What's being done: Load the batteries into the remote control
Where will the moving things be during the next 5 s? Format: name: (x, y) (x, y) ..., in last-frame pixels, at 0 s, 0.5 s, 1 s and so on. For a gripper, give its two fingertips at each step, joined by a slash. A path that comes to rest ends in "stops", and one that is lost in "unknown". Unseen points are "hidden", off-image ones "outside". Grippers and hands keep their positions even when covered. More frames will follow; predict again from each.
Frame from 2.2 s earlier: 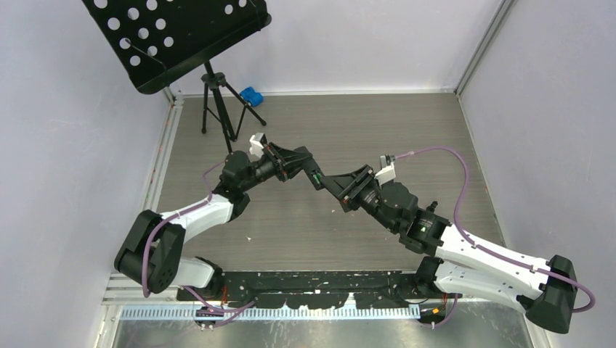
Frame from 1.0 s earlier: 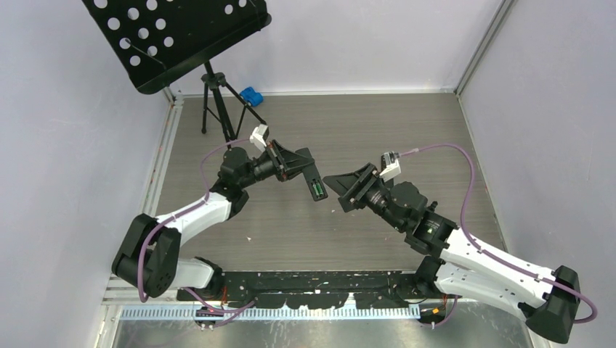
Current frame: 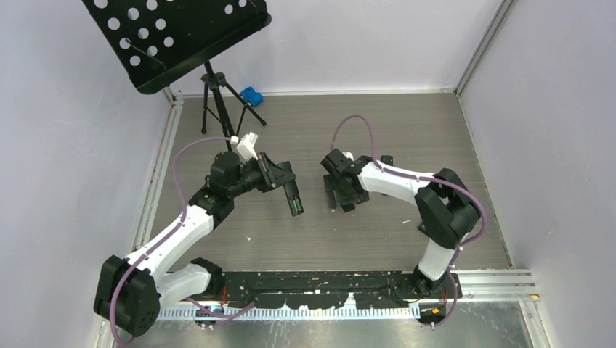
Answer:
black remote control with battery compartment: (291, 188) (292, 189) (295, 189) (297, 188) (297, 186) (296, 186) (296, 188) (294, 187) (295, 186) (300, 185) (304, 188)
small black battery cover: (346, 203) (339, 198) (331, 193) (322, 188) (304, 200) (302, 200) (301, 203) (299, 201) (300, 200) (306, 199) (308, 203)
robot's left gripper: (292, 175)/(294, 175) (295, 178)/(296, 178) (296, 179)/(298, 178) (298, 175)/(299, 174) (298, 174)/(300, 173) (298, 173)/(299, 172) (298, 175)/(299, 174) (295, 174)/(296, 172) (294, 176)/(295, 175) (300, 174)/(301, 172) (305, 178)/(306, 176)
robot's right gripper: (336, 206)/(357, 202) (343, 205)/(355, 203) (343, 205)/(353, 204) (317, 192)/(327, 191) (302, 203)/(312, 201) (300, 205)/(310, 203) (299, 208)/(309, 205) (296, 205)/(306, 202) (294, 202)/(306, 199) (288, 195)/(300, 192) (292, 189)/(314, 189)

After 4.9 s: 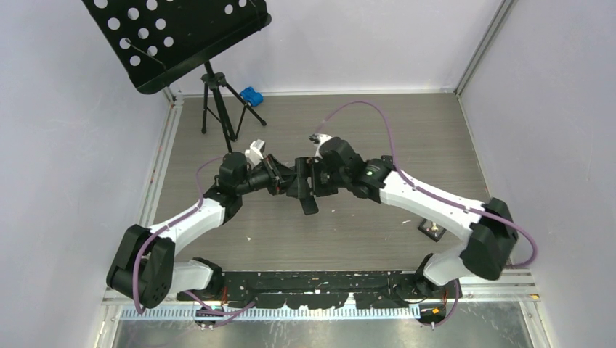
black remote control with battery compartment: (304, 189) (303, 180) (300, 169) (304, 176) (305, 178) (307, 182) (307, 183) (308, 184) (316, 183) (347, 185) (366, 180)
small black battery cover: (308, 205) (310, 195) (309, 184) (312, 192) (312, 195) (313, 200) (312, 202) (311, 203) (318, 203) (347, 201) (367, 194)
robot's left gripper: (305, 178)/(306, 176) (303, 167)/(304, 165) (299, 155)/(299, 153) (307, 163)/(306, 161) (308, 167)/(308, 166) (309, 168)/(309, 167) (309, 166)/(309, 165) (313, 170)/(314, 169) (317, 169)/(317, 167) (293, 177)/(305, 165) (269, 181)/(288, 170)
robot's right gripper: (289, 192)/(311, 190) (307, 183)/(318, 192) (303, 174)/(305, 180) (296, 170)/(297, 173) (298, 169)/(302, 176) (302, 192)/(304, 193) (298, 190)/(300, 191) (297, 187)/(299, 189) (304, 185)/(305, 186) (342, 186)/(345, 186) (369, 179)/(372, 179)

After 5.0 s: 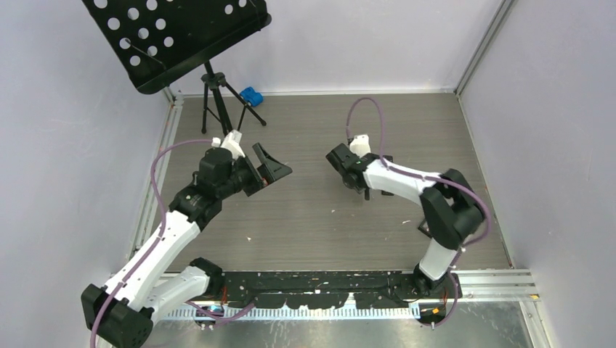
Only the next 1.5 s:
robot's left gripper: (271, 180)/(290, 169) (255, 188)/(278, 179) (237, 183)/(265, 177) (217, 190)/(247, 184)
robot's right gripper: (368, 180)/(372, 179) (365, 177)/(375, 174) (351, 179)/(368, 175) (370, 166)/(396, 167)

